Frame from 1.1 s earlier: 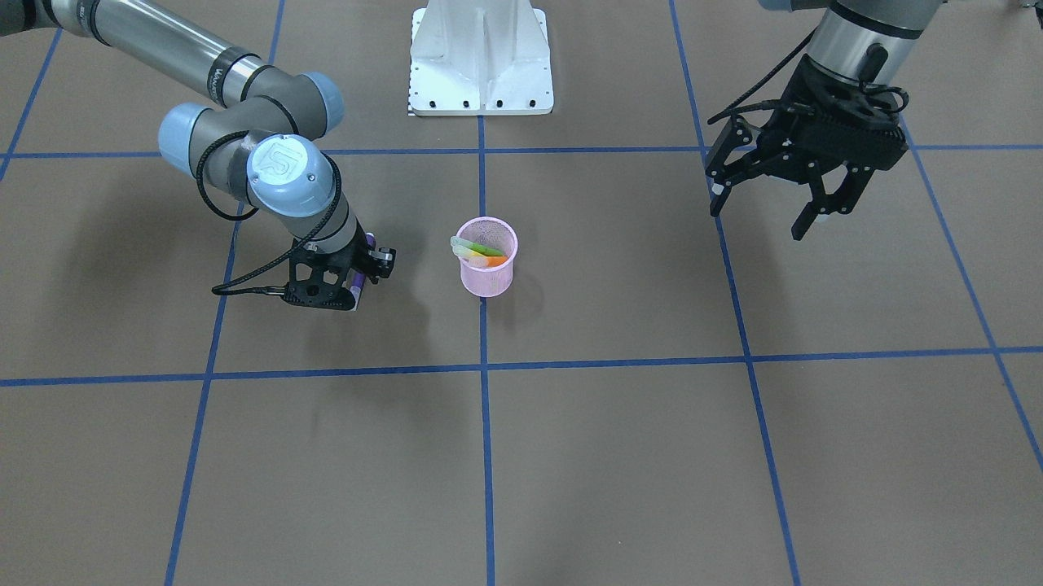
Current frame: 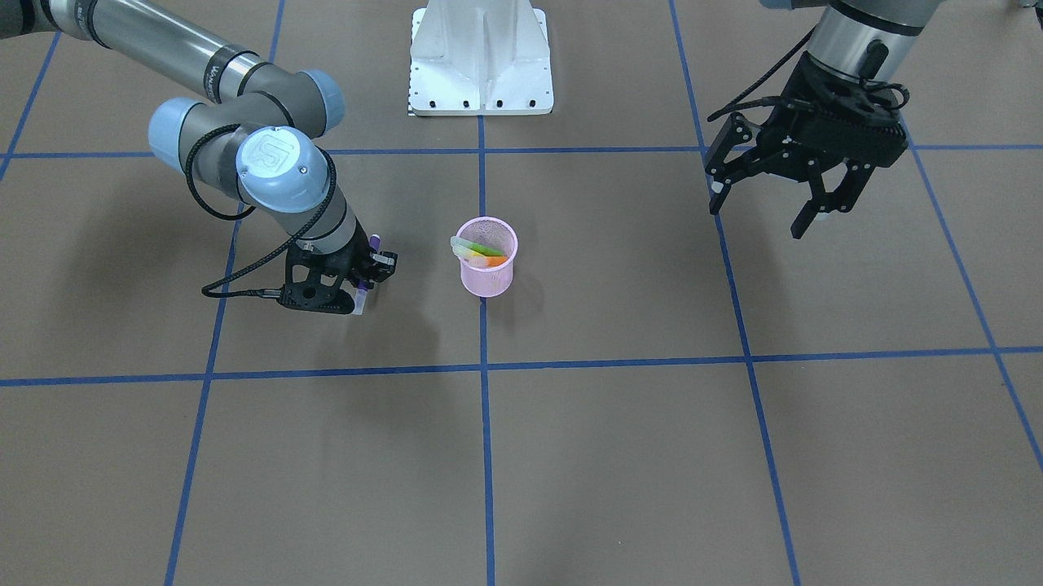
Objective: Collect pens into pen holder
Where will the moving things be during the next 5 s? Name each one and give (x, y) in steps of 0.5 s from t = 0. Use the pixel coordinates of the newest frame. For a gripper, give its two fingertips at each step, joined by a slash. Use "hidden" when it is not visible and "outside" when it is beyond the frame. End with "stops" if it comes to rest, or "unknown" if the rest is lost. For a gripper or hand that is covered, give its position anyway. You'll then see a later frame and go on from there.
purple pen: (365, 275) (387, 270) (411, 263) (453, 236) (464, 241) (474, 246) (482, 249) stops
robot's left gripper: (791, 234)/(715, 212) (791, 234)/(715, 211) (790, 233)/(715, 210) (796, 231)/(721, 210) (798, 228)/(724, 207) (798, 228)/(724, 207) (802, 230)/(728, 209) (856, 235)/(781, 223) (941, 253)/(867, 246) (1027, 241)/(961, 231) outside/(1021, 201)
robot's right gripper: (368, 286)/(358, 286) (380, 286)/(368, 285) (416, 269)/(405, 268) (456, 244)/(444, 244) (468, 235)/(457, 235) (473, 238)/(461, 238) (491, 232)/(442, 232) (419, 251)/(350, 249) (258, 292)/(183, 288) (15, 306)/outside outside

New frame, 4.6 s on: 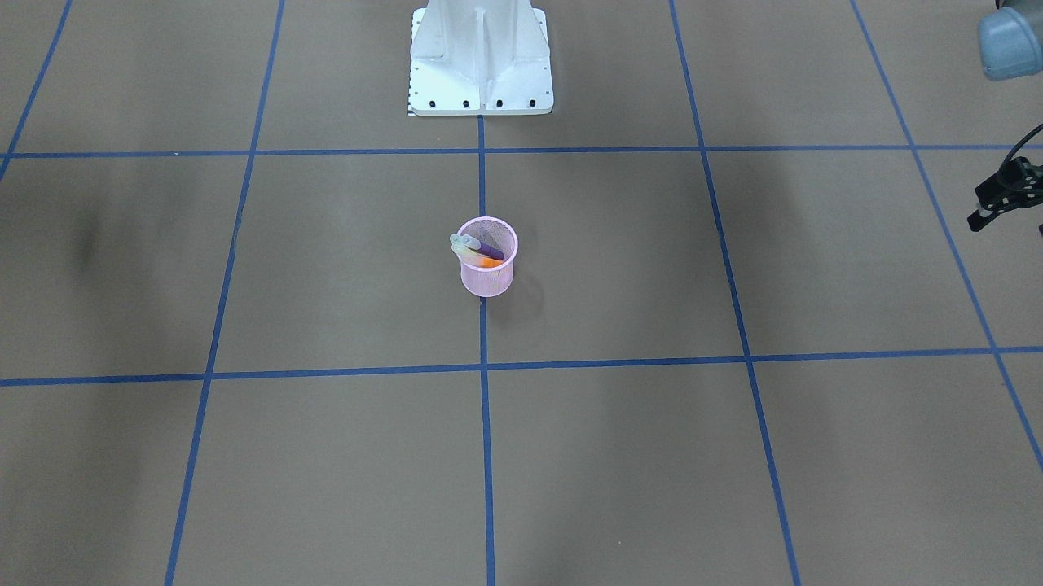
robot's left gripper: outside/(987, 222) outside/(1028, 196) outside outside outside outside outside outside outside outside outside

